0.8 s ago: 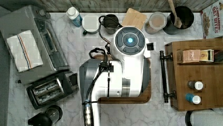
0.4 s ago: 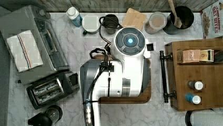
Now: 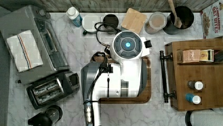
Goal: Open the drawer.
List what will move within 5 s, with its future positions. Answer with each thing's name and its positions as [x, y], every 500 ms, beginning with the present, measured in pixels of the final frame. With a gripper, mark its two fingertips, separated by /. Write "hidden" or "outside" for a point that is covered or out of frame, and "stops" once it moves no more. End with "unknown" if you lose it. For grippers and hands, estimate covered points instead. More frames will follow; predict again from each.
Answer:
wooden drawer with black handle: [191, 75] [191, 75] [191, 75] [191, 75] [191, 75] [191, 75] [191, 75] [191, 75] [190, 75] [188, 76] [185, 76]
gripper: [129, 62]/[113, 53] [137, 62]/[120, 61] [154, 67]/[137, 68] [173, 68]/[155, 66] [182, 69]/[165, 68] [176, 70]/[159, 70] [174, 69]/[158, 68] [169, 73]/[154, 72] [167, 74]/[153, 73] [164, 76]/[150, 75] [161, 74]/[148, 74]

